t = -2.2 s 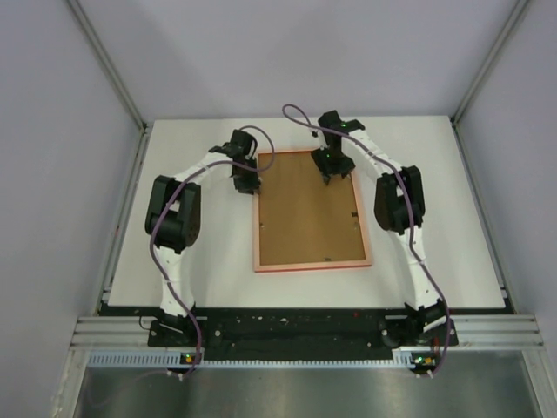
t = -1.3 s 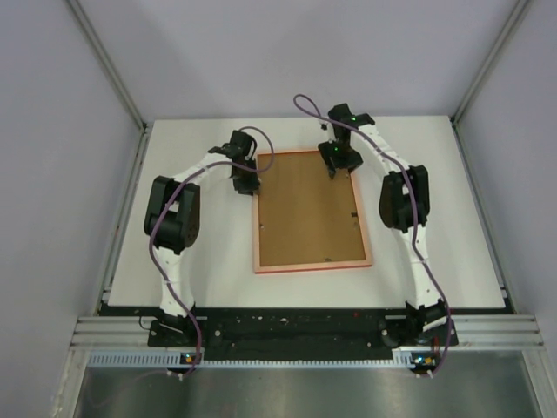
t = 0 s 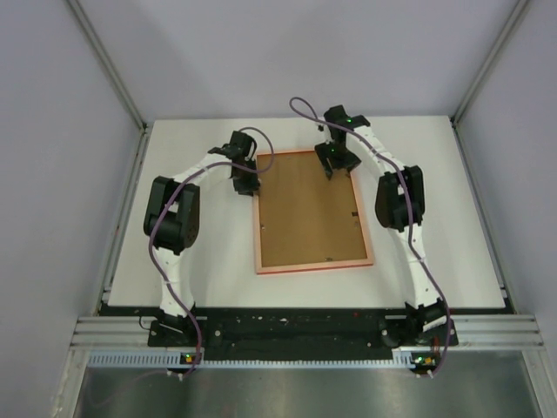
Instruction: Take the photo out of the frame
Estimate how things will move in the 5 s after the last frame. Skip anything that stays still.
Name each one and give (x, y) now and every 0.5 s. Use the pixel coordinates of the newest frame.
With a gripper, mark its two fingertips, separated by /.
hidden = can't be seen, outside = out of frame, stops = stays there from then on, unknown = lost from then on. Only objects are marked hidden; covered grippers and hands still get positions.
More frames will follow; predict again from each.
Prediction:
robot's left gripper: (253, 194)/(258, 194) (253, 194)/(258, 194) (253, 194)/(258, 194) (253, 194)/(257, 194) (251, 193)/(256, 192) (255, 176)/(257, 176) (253, 172)/(255, 171) (247, 182)/(251, 181) (247, 183)/(252, 181) (244, 189)/(248, 187) (241, 189)/(245, 187)
robot's right gripper: (330, 178)/(347, 172) (330, 178)/(347, 172) (328, 174)/(345, 173) (327, 173)/(344, 171) (302, 184)/(320, 178) (288, 194)/(306, 185) (295, 217)/(312, 198) (310, 246)/(316, 219) (299, 273)/(299, 250) (288, 267)/(287, 255) (285, 261)/(285, 260)

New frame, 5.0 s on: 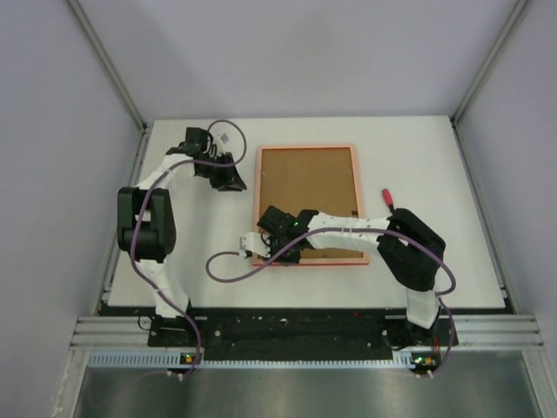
red picture frame: (309, 205) (307, 193) (314, 185) (314, 183) (311, 180) (308, 179) (308, 179) (307, 179) (308, 177) (308, 171) (305, 156)
brown backing board: (309, 204) (307, 193) (314, 185) (314, 182) (311, 179) (308, 178) (308, 178) (307, 177) (308, 176) (308, 169) (304, 153)
robot's left gripper: (241, 189)/(246, 187) (227, 176)/(243, 179) (214, 181)/(227, 194) (220, 208)/(225, 231) (208, 196)/(216, 223) (219, 204)/(218, 235) (251, 195)/(246, 223) (256, 196)/(254, 207) (256, 195)/(256, 203) (254, 193)/(254, 200) (253, 179)/(254, 187)
robot's right gripper: (285, 261)/(285, 260) (280, 242)/(280, 242) (285, 226)/(285, 225) (280, 220)/(280, 220) (275, 213)/(275, 213) (270, 212)/(271, 211) (269, 211)/(270, 210) (270, 209)/(270, 209) (282, 199)/(287, 181) (368, 197)/(374, 164) (380, 204)/(386, 172)

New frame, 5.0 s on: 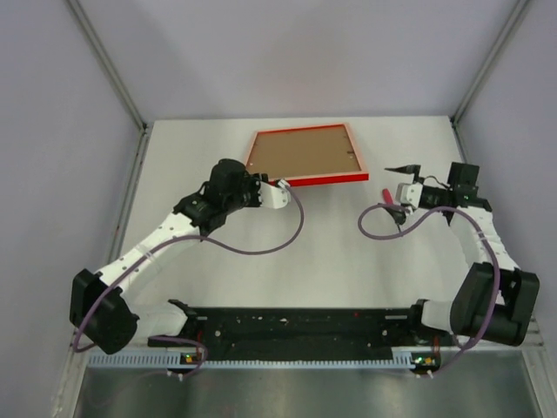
red picture frame: (305, 155) (305, 157) (303, 157) (302, 154) (306, 148) (305, 149) (309, 181) (313, 214) (314, 226) stops
sunset photo: hidden hidden hidden hidden hidden (305, 153) (308, 184) (312, 215) (313, 227) stops
brown backing board: (304, 152) (304, 154) (302, 154) (300, 153) hidden hidden hidden hidden hidden (315, 230) (316, 228)
clear cover sheet: hidden hidden hidden hidden hidden (305, 153) (308, 184) (312, 216) (311, 229) stops
robot's left gripper: (253, 178)/(255, 186) (254, 180)/(255, 188) (251, 180)/(253, 189) (250, 163)/(252, 172) (244, 149)/(248, 158) (237, 137)/(242, 149) (242, 151)/(247, 162) (243, 173)/(247, 182) (249, 169)/(256, 193) (239, 158)/(247, 184) (223, 172)/(233, 198)
robot's right gripper: (379, 202)/(386, 170) (365, 175)/(375, 146) (337, 172)/(341, 150) (340, 149)/(341, 139) (347, 133)/(346, 121) (349, 128)/(346, 121) (340, 151)/(337, 154) (327, 159)/(326, 165) (318, 174)/(318, 176) (317, 169)/(317, 172) (320, 157)/(318, 172)

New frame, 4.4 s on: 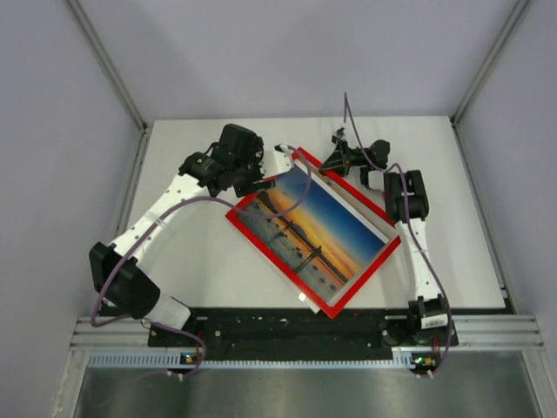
red picture frame: (314, 231) (316, 229) (317, 230) (316, 227) (312, 213) (310, 200) (312, 200) stops
sunset photo: (312, 232) (313, 231) (314, 231) (312, 231) (310, 224) (305, 222) stops
brown backing board: (315, 230) (316, 228) (317, 229) (315, 228) (311, 221) (305, 218) stops
clear cover sheet: (310, 234) (311, 233) (311, 234) (309, 234) (306, 229) (301, 227) stops
robot's left gripper: (243, 158)/(251, 184) (222, 172)/(233, 198) (223, 172)/(234, 199) (237, 172)/(249, 196) (246, 159)/(259, 185) (244, 165)/(256, 192) (250, 166)/(261, 193) (259, 160)/(271, 188) (260, 141)/(274, 162) (268, 142)/(277, 153) (268, 137)/(280, 152)
robot's right gripper: (317, 170)/(317, 173) (320, 158)/(317, 173) (325, 156)/(323, 173) (320, 155)/(318, 172) (310, 139)/(306, 151) (316, 129)/(311, 134) (320, 133)/(316, 142) (320, 125)/(315, 133) (320, 121)/(314, 129) stops

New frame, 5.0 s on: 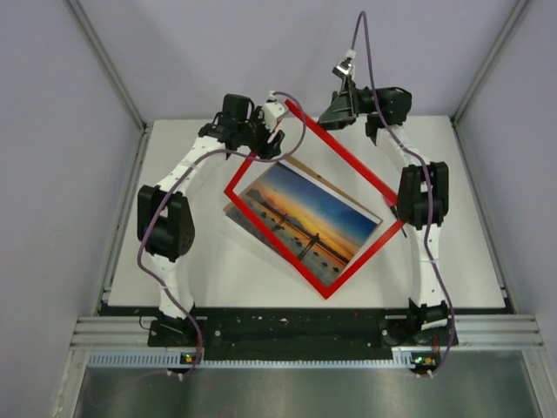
red picture frame: (314, 198) (309, 192) (307, 189) (310, 194) (306, 196) (276, 186) (245, 176) (230, 172) (227, 173) stops
red-handled screwdriver: (393, 211) (393, 211) (393, 211) (393, 211) (393, 211) (393, 211) (393, 211) (397, 204) (404, 193) (410, 182) (413, 178)
robot's left gripper: (267, 137)/(280, 152) (266, 140)/(269, 144) (263, 136)/(267, 140) (267, 135)/(271, 141) (265, 136)/(269, 141) (237, 140)/(242, 145) (183, 141)/(189, 145) (158, 164)/(164, 165) (160, 175)/(166, 175) (161, 175)/(167, 175) (163, 182)/(169, 181)
robot's right gripper: (318, 121)/(312, 129) (317, 119)/(310, 126) (312, 121)/(304, 127) (315, 110)/(311, 119) (346, 111)/(374, 106) (377, 136)/(407, 124) (378, 186)/(397, 179) (384, 197)/(394, 194) (388, 203)/(393, 201) (403, 174)/(407, 173) (399, 171)/(419, 166)

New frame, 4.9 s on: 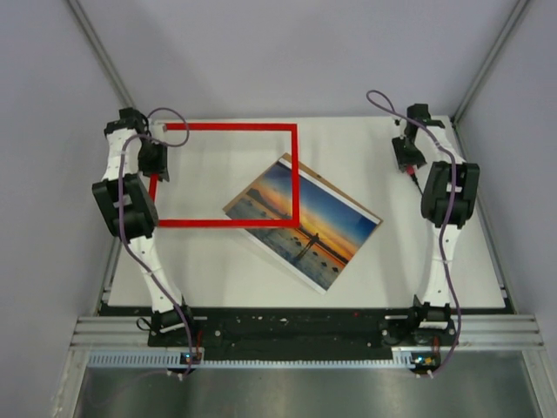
sunset photo: (303, 224) (303, 224) (303, 224) (303, 224) (303, 224) (303, 224) (303, 223) (306, 220) (315, 213) (326, 205) (327, 204)
brown backing board: (303, 220) (303, 220) (303, 220) (303, 220) (303, 220) (303, 220) (303, 220) (306, 216) (314, 208) (322, 202) (323, 201)
clear cover sheet: (299, 229) (299, 229) (299, 229) (299, 229) (299, 229) (299, 229) (299, 228) (302, 225) (309, 220) (318, 213) (319, 212)
robot's left gripper: (163, 180)/(168, 180) (165, 182)/(170, 181) (166, 186)/(171, 185) (165, 187)/(170, 186) (161, 188)/(167, 186) (162, 187)/(168, 186) (163, 187)/(168, 185) (163, 187)/(169, 185) (162, 185)/(167, 183) (162, 185)/(167, 184) (156, 190)/(161, 189)
robot's right gripper: (403, 171)/(416, 168) (393, 166)/(419, 160) (357, 191)/(378, 176) (345, 214)/(364, 198) (312, 249)/(319, 220) (294, 277)/(301, 248) (291, 283)/(299, 254) (310, 272)/(316, 249) (350, 265)/(358, 243) (376, 248)/(387, 228) (359, 214)/(372, 188)

